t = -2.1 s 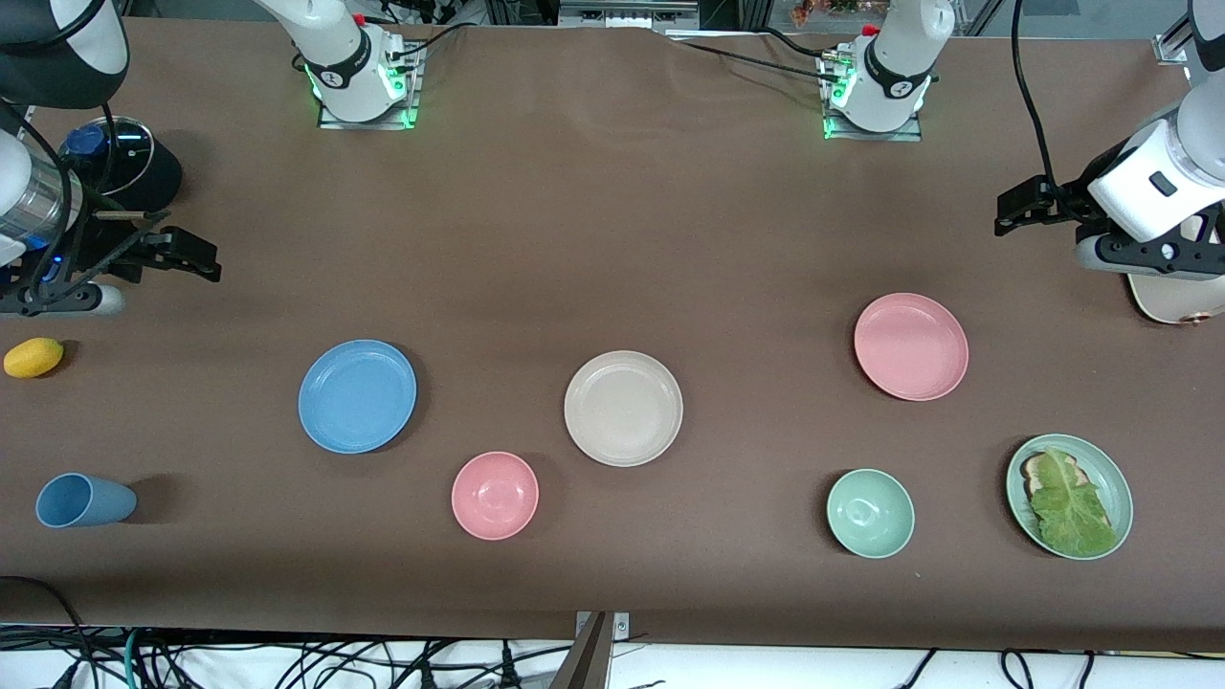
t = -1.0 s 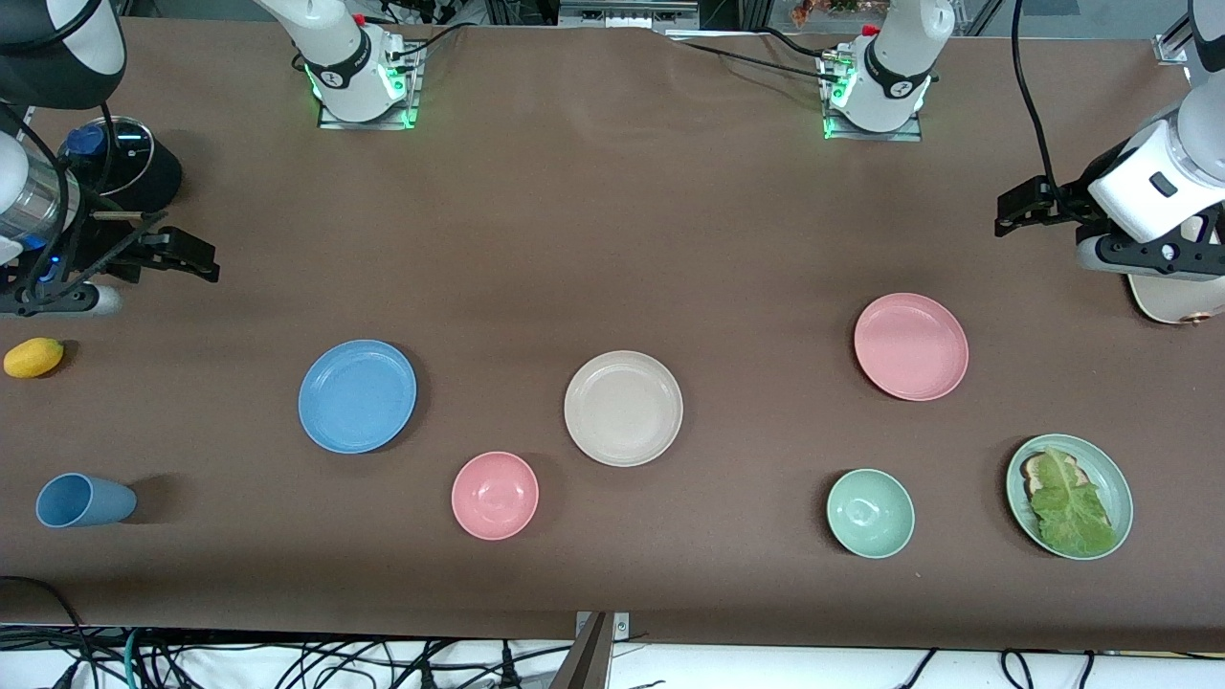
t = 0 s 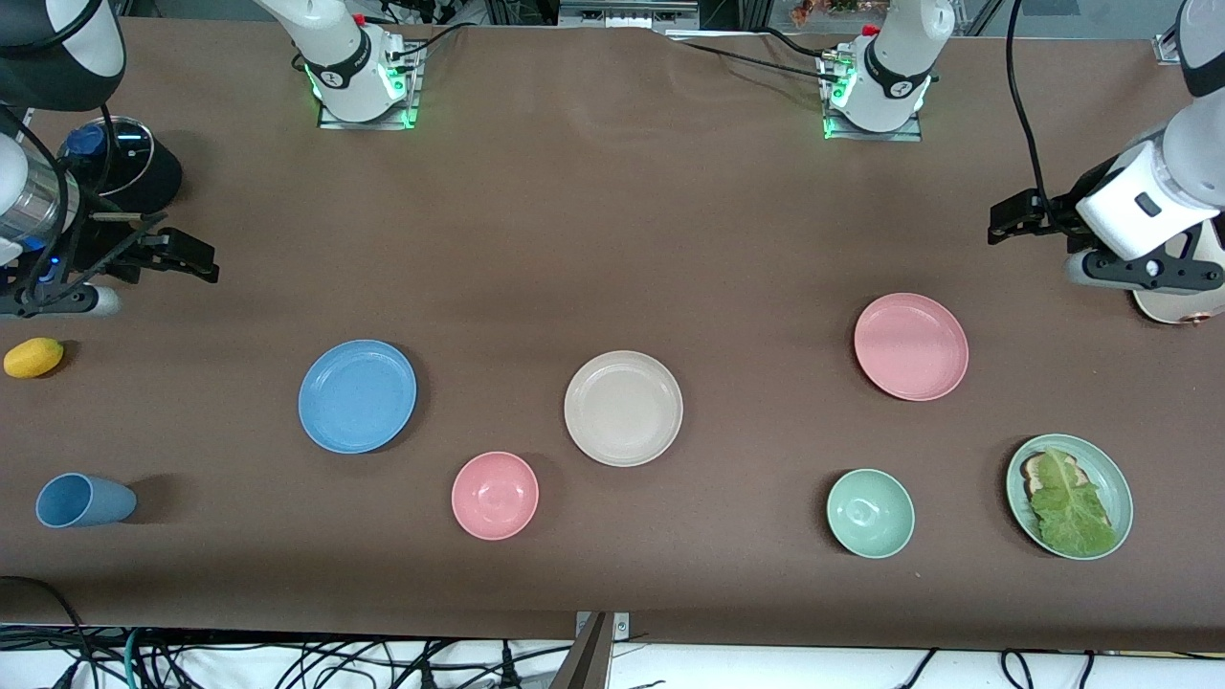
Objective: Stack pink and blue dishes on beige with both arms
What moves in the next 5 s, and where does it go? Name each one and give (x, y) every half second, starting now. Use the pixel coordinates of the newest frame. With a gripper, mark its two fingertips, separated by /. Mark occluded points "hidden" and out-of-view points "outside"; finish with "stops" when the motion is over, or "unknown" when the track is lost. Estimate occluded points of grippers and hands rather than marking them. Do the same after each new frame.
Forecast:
robot's left gripper: (992, 236)/(1065, 244) (976, 273)/(1043, 279) (977, 294)/(1042, 298) (1007, 301)/(1069, 307) (1001, 308)/(1051, 317) (982, 307)/(1026, 319) (966, 318)/(1004, 330) (954, 328)/(991, 341) (948, 334)/(983, 345) (935, 340)/(969, 350) (934, 346)/(957, 352)

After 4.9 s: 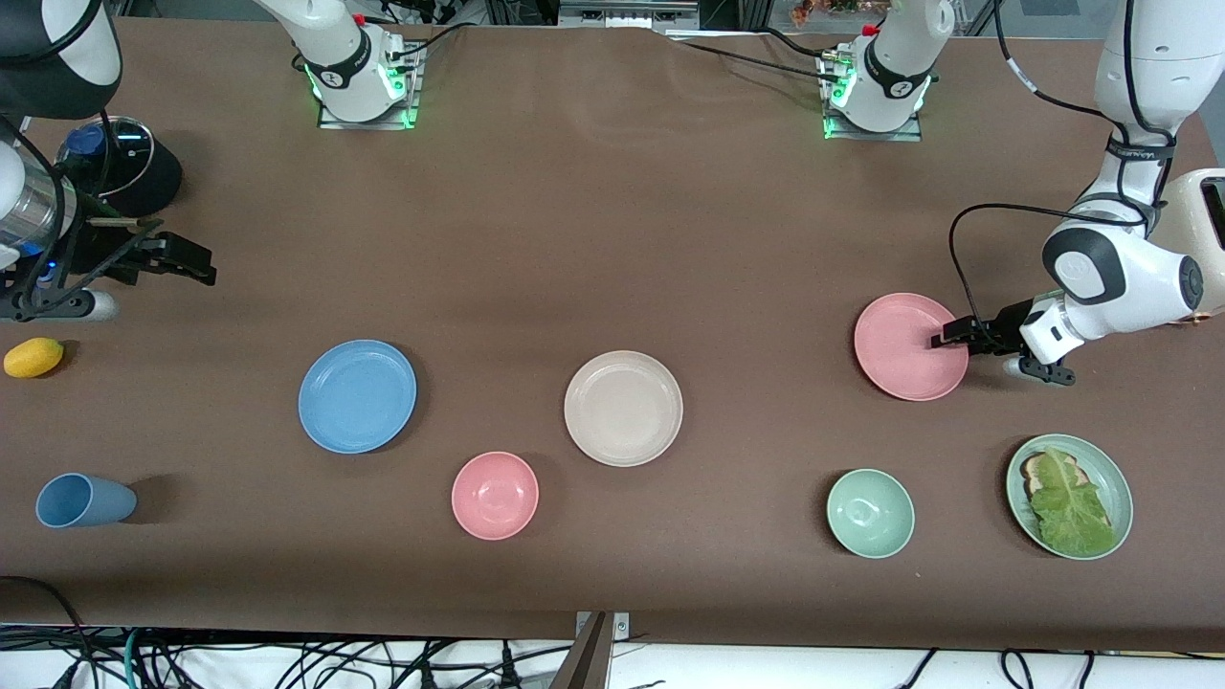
pink plate: (911, 346) (900, 344) (900, 345) (901, 352) (904, 357) (870, 366) (813, 369) (749, 368) (697, 372) (653, 386) (633, 395)
robot's left gripper: (933, 343)/(962, 352) (942, 349)/(946, 350) (943, 351)/(945, 351) (949, 365)/(951, 366) (956, 368)/(958, 369) (917, 376)/(919, 377) (866, 375)/(868, 376) (804, 376)/(806, 377) (749, 377)/(752, 377) (702, 387)/(705, 387) (681, 394)/(683, 394)

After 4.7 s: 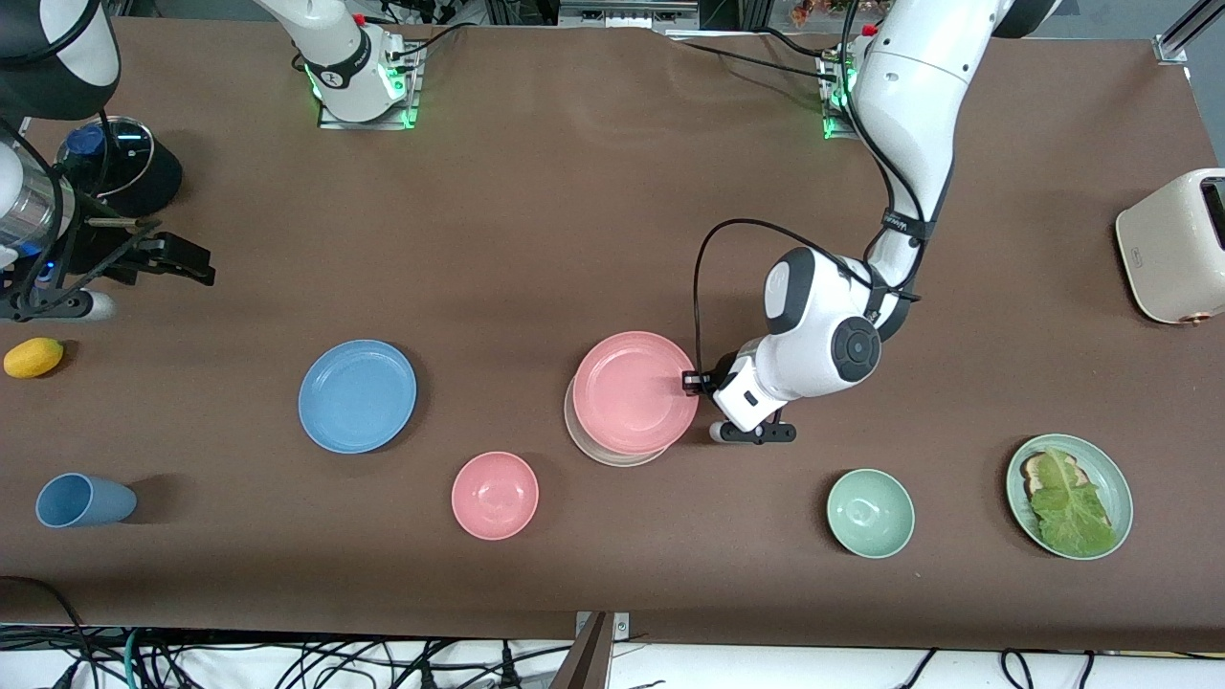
robot's left gripper: (688, 389)/(690, 389) (679, 397)/(682, 397) (677, 400)/(680, 400) (672, 401)/(681, 401) (670, 402)/(682, 402) (669, 406)/(682, 406) (707, 390)/(727, 392) (757, 386)/(781, 391) (849, 384)/(874, 391) (912, 379)/(949, 386) (954, 377)/(1010, 382)
robot's right gripper: (138, 277)/(208, 278) (137, 278)/(208, 278) (133, 287)/(204, 288) (138, 301)/(209, 301) (168, 330)/(236, 323) (188, 347)/(249, 341) (242, 370)/(296, 365) (264, 387)/(313, 383) (284, 387)/(319, 385) (297, 387)/(312, 386) (299, 393)/(302, 393)

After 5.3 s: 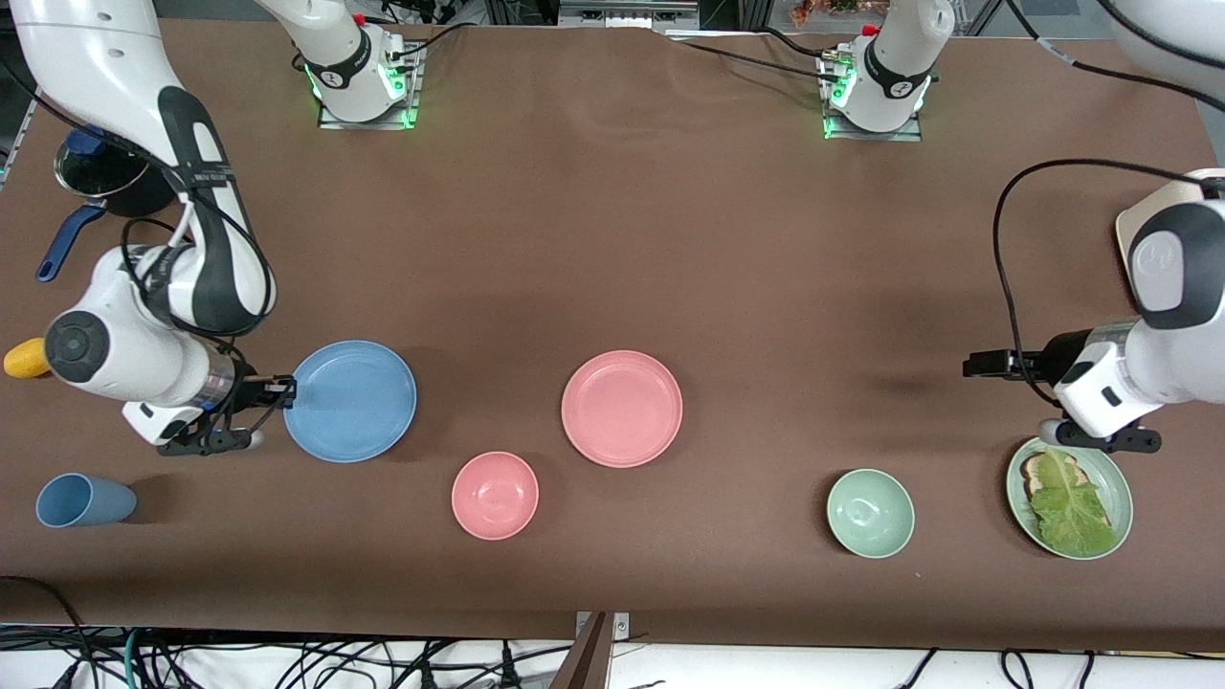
blue plate: (350, 402) (402, 397) (522, 389) (594, 397) (622, 407) stops
robot's left gripper: (966, 368)/(1024, 374) (1011, 340)/(1078, 348) (1018, 283)/(1084, 292) (1056, 258)/(1127, 268) (1039, 238)/(1117, 247) (1009, 226)/(1084, 232) (1004, 214)/(1077, 219) (999, 212)/(1072, 218) (1005, 225)/(1080, 231) (999, 243)/(1072, 250) (1000, 243)/(1074, 250)
robot's right gripper: (286, 402)/(288, 402) (335, 402)/(338, 402) (458, 382)/(460, 382) (553, 379)/(554, 380) (568, 388)/(570, 389) (564, 390)/(568, 391) (522, 392)/(562, 402) (399, 400)/(457, 406) (269, 346)/(334, 344) (190, 241)/(260, 239) (164, 215)/(236, 211)

